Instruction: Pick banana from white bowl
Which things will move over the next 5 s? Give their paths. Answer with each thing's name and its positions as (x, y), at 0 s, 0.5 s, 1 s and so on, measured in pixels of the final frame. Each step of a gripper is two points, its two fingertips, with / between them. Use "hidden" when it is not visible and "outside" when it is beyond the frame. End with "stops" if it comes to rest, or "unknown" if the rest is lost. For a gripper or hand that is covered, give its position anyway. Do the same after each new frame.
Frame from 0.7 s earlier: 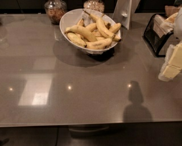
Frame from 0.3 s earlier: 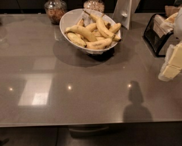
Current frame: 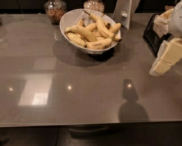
robot gripper: (153, 73)/(156, 21) (127, 55)/(137, 7) (118, 49)/(130, 2) (114, 47)/(126, 2) (105, 45)/(118, 4) (94, 40)/(105, 9) (88, 38)/(97, 13) (85, 38)/(92, 17) (83, 38)/(89, 20) (83, 38)/(88, 24) (84, 38)/(88, 26)

